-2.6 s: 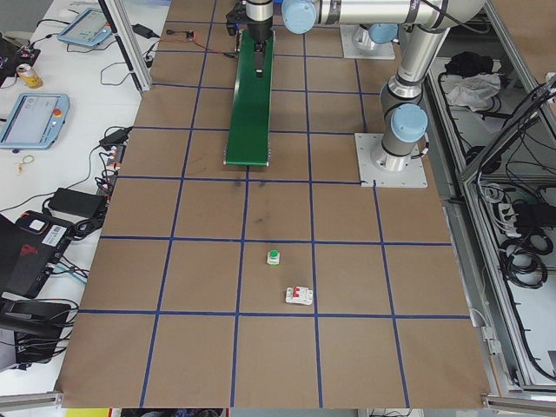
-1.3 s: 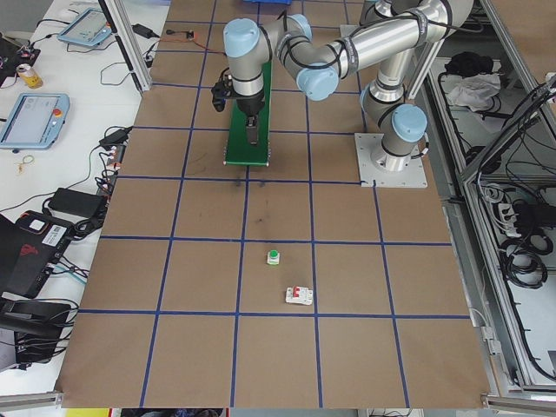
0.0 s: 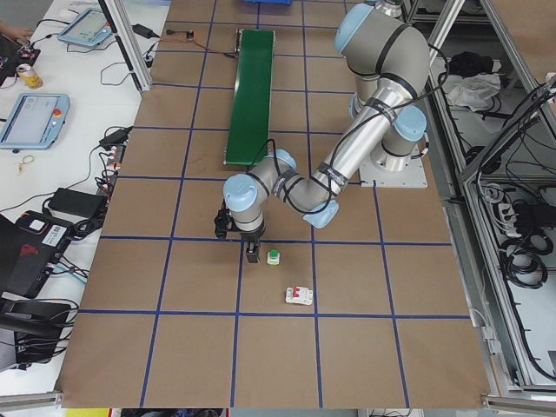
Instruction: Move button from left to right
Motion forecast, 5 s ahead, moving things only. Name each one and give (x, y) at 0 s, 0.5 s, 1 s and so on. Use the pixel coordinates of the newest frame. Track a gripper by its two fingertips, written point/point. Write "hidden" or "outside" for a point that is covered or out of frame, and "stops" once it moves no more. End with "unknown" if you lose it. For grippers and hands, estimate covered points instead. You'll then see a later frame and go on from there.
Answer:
green push button with white base: (273, 257) (273, 257) (273, 257) (273, 257) (273, 257) (269, 255) (262, 245) (241, 186) (247, 161) (256, 141) (256, 139)
black robot gripper: (253, 262)/(253, 255) (256, 267)/(258, 259) (263, 268)/(267, 260) (267, 268)/(272, 260) (269, 267)/(274, 260) (266, 263)/(272, 257) (259, 251)/(264, 247) (240, 190)/(244, 186) (246, 164)/(250, 160) (254, 143)/(259, 140) (254, 142)/(260, 138)

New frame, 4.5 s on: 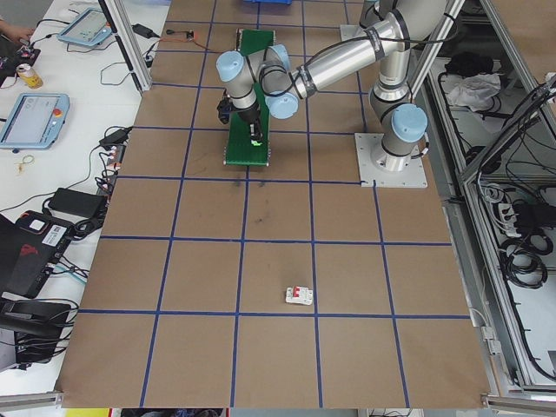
green push button with white base: (256, 140) (256, 139) (256, 139) (252, 137) (248, 135) (247, 128) (248, 117) (249, 108) (250, 98) (251, 90) (251, 83)
black robot gripper: (255, 142)/(260, 138) (254, 142)/(260, 138) (254, 142)/(260, 138) (250, 140)/(256, 137) (246, 139)/(252, 136) (241, 132)/(245, 128) (235, 120)/(237, 115) (234, 97)/(235, 92) (233, 72)/(234, 67) (233, 56)/(234, 51) (235, 53)/(237, 48)

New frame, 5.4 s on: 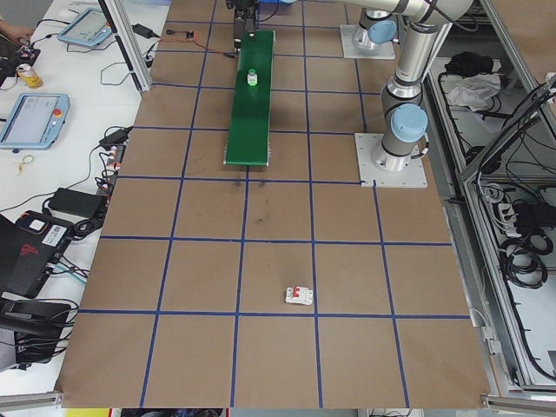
green push button with white base: (252, 77) (253, 68) (254, 61) (254, 53) (253, 46) hidden hidden hidden hidden hidden hidden
black robot gripper: (237, 50)/(240, 46) (238, 47)/(242, 44) (245, 50)/(249, 47) (252, 53)/(256, 51) (251, 49)/(256, 47) (248, 46)/(253, 44) (245, 46)/(249, 43) (242, 46)/(245, 42) stops

